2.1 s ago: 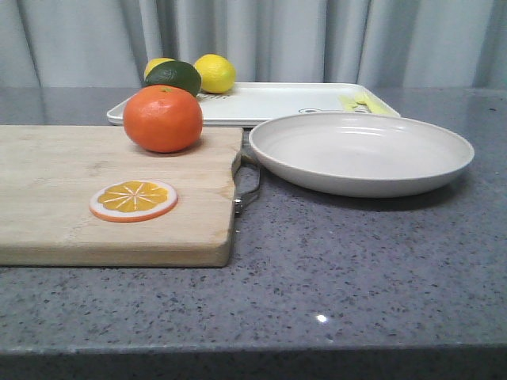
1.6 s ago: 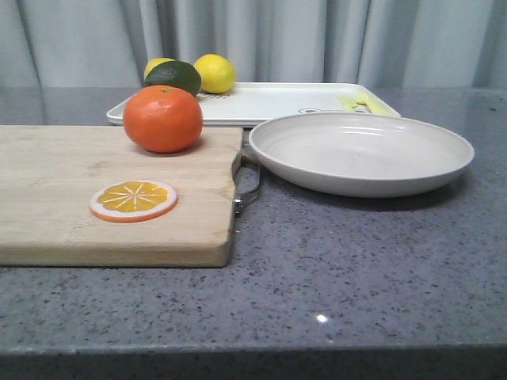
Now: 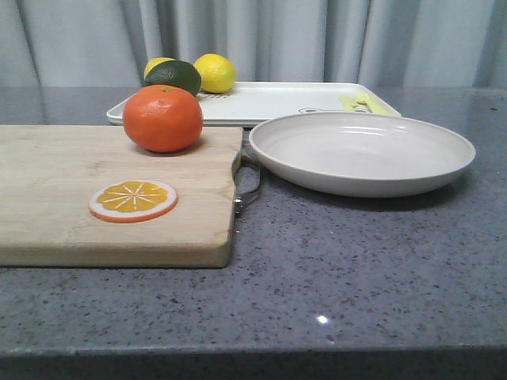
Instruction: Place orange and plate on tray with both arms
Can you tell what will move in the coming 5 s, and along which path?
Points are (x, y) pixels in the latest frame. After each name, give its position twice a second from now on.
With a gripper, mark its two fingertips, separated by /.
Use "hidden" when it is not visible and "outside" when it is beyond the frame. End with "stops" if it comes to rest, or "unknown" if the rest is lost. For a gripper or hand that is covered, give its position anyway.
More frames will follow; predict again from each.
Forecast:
whole orange: (162, 119) (162, 119) (162, 119) (162, 119) (162, 119) (162, 119) (157, 118) (188, 97) (254, 58) (286, 92) (319, 125)
robot's left gripper: outside outside outside outside outside (131, 72)/(183, 61) (136, 105)/(187, 97) (140, 103)/(180, 97) (233, 45)/(277, 33) (317, 108)/(363, 104) (316, 123)/(365, 119)

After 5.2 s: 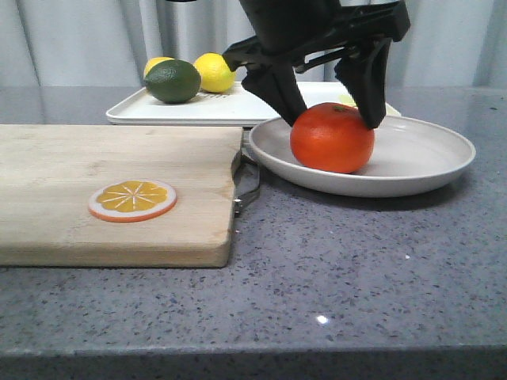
whole orange: (332, 139) (333, 139) (334, 139) (334, 139) (334, 139) (334, 139) (334, 139) (334, 139) (335, 142) (279, 82) (246, 67)
round white plate: (362, 154) (362, 154) (362, 154) (362, 154) (362, 154) (362, 154) (362, 154) (362, 154) (363, 157) (326, 88) (290, 70)
robot's left gripper: (313, 122)/(368, 118) outside outside outside outside outside outside stops
robot's right gripper: outside outside outside outside outside outside (445, 114)/(478, 116) (439, 149)/(462, 150) (438, 146)/(447, 147) (416, 72)/(419, 73) (350, 46)/(353, 48)

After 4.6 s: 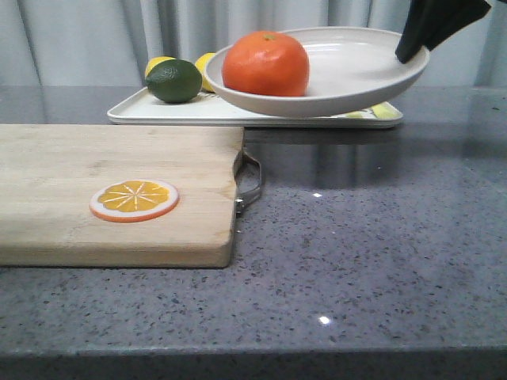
whole orange: (265, 67) (241, 67) (223, 74) (245, 84) (239, 89) stops
round white plate: (317, 71) (283, 70) (257, 75) (278, 85) (275, 95) stops
robot's right gripper: (403, 53)/(406, 55) (342, 49)/(344, 50) (322, 69)/(325, 70) (339, 82)/(341, 83) (334, 79)/(344, 84) (340, 68)/(357, 75) (360, 3)/(360, 3) outside outside outside outside

